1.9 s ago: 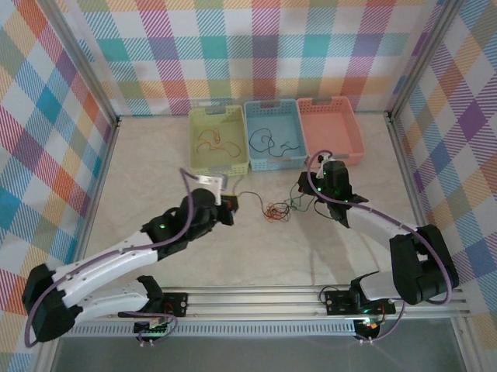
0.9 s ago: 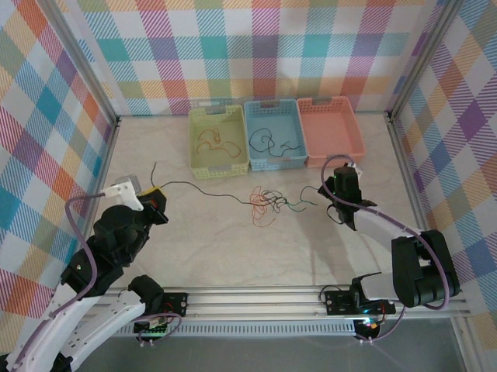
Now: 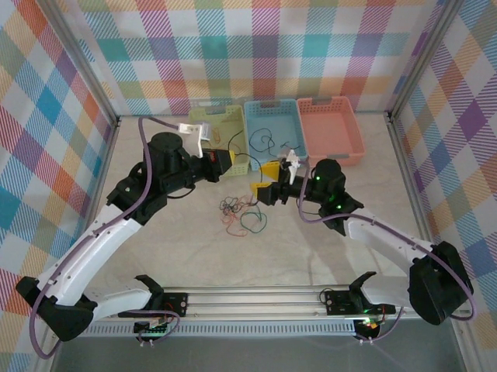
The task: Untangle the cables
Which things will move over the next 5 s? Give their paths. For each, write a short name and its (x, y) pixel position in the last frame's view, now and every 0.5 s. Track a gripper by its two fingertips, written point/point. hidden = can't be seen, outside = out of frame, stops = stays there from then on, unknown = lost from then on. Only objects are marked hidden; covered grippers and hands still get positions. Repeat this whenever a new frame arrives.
black cable: (250, 172) (248, 148) (247, 124) (253, 110) (260, 100) (262, 102) (275, 119) (278, 133) (272, 140) stops
red-orange cable: (238, 215) (244, 214) (250, 212) (256, 208) (260, 206) stops
robot's left gripper: (232, 153)/(232, 153) (235, 133)/(235, 133) (229, 93)/(229, 93) (228, 79)/(228, 79) (222, 59)/(222, 59) (249, 65)/(249, 65) (264, 86)/(264, 86) (266, 102)/(266, 102) (259, 123)/(272, 121) (231, 133)/(246, 132) (206, 206)/(221, 204)
robot's right gripper: (252, 184)/(260, 169) (247, 176)/(251, 169) (251, 188)/(255, 183) (254, 187)/(259, 183) (296, 177)/(311, 177) (298, 181)/(313, 182) (300, 180)/(314, 181) (299, 180)/(314, 182) (299, 180)/(313, 182) (286, 183)/(297, 182) (260, 194)/(266, 185)

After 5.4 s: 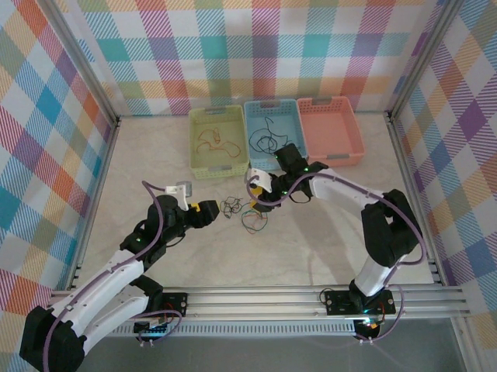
green cable: (253, 217) (253, 217) (253, 217) (253, 209) (252, 202) (254, 193) (259, 185) (262, 184) (266, 184) (280, 179) (310, 171)
red-orange cable: (260, 206) (260, 206) (260, 206) (259, 206) (257, 206) (259, 202) (262, 196) (266, 197) (267, 199) (262, 204) (248, 212)
robot's left gripper: (202, 205)/(217, 203) (198, 208)/(214, 205) (198, 208)/(214, 205) (198, 208)/(214, 206) (209, 197)/(226, 195) (227, 200)/(240, 198) (245, 208)/(258, 210) (256, 199)/(273, 208) (260, 203)/(267, 207) (254, 204)/(254, 204) (235, 206)/(235, 206)
robot's right gripper: (251, 206)/(252, 194) (252, 211)/(251, 199) (251, 214)/(249, 206) (247, 205)/(247, 204) (260, 195)/(261, 195) (263, 185)/(264, 185) (269, 174)/(269, 174) (272, 173)/(272, 173) (270, 173)/(271, 173) (292, 159)/(292, 159) (320, 158)/(321, 158)

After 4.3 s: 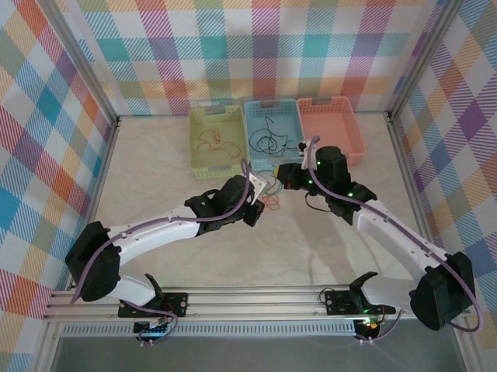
green cable: (268, 183) (298, 174) (317, 169) (319, 162) (319, 145) (320, 132) stops
red-orange cable: (268, 201) (253, 208) (244, 213) (244, 213) (245, 214) (245, 214) (246, 212) (248, 211) (249, 217) stops
robot's left gripper: (261, 204)/(261, 205) (241, 208)/(241, 208) (227, 207)/(228, 207) (228, 208)/(229, 208) (231, 210)/(231, 210) (238, 206)/(238, 206) (242, 188)/(242, 188) (244, 188)/(244, 188) (223, 182)/(246, 186) (204, 196)/(226, 194) (198, 199)/(219, 195)
robot's right gripper: (277, 169)/(277, 169) (309, 155)/(310, 155) (332, 162)/(333, 162) (325, 154)/(325, 154) (330, 117)/(330, 117) (308, 128)/(320, 131) (263, 207)/(270, 192) (242, 205)/(246, 188) (267, 173)/(267, 172) (265, 178)/(273, 172) (245, 196)/(253, 193)

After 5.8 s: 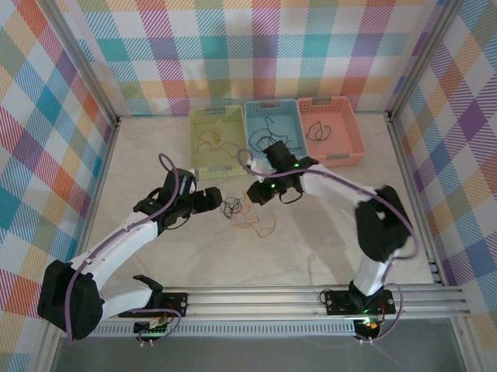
red-orange cable: (252, 218) (246, 172) (226, 113) (223, 123) (220, 138) stops
crumpled black cable: (231, 207) (231, 207) (231, 207) (231, 207) (231, 207) (233, 204) (240, 195) (245, 188) (245, 182) (249, 172) (256, 159)
robot's left gripper: (197, 201)/(217, 196) (196, 203)/(216, 198) (194, 207)/(214, 201) (196, 209)/(216, 203) (218, 203)/(235, 199) (228, 211)/(229, 211) (236, 180)/(236, 180) (240, 177)/(240, 177) (240, 174)/(240, 174) (224, 171)/(224, 171) (224, 158)/(224, 158)
robot's right gripper: (248, 198)/(248, 198) (248, 143)/(248, 142) (231, 72)/(231, 72) (214, 98)/(222, 96) (241, 123)/(255, 116) (263, 154)/(278, 146) (266, 182)/(279, 172) (258, 200)/(267, 187) (250, 198)/(254, 189) (276, 172)/(276, 171) (297, 160)/(297, 160)

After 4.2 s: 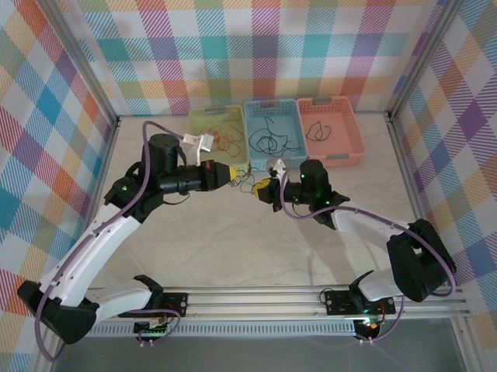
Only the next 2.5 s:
crumpled black cable: (245, 180) (252, 167) (259, 153) (266, 140) stops
robot's left gripper: (236, 173)/(236, 173) (213, 170)/(213, 170) (244, 137)/(244, 137) (253, 120)/(271, 116) (189, 152)/(214, 152) (155, 194)/(184, 193)
robot's right gripper: (253, 188)/(254, 188) (296, 164)/(297, 164) (291, 139)/(291, 139) (278, 124)/(294, 124) (310, 157)/(335, 156) (322, 186)/(350, 185)

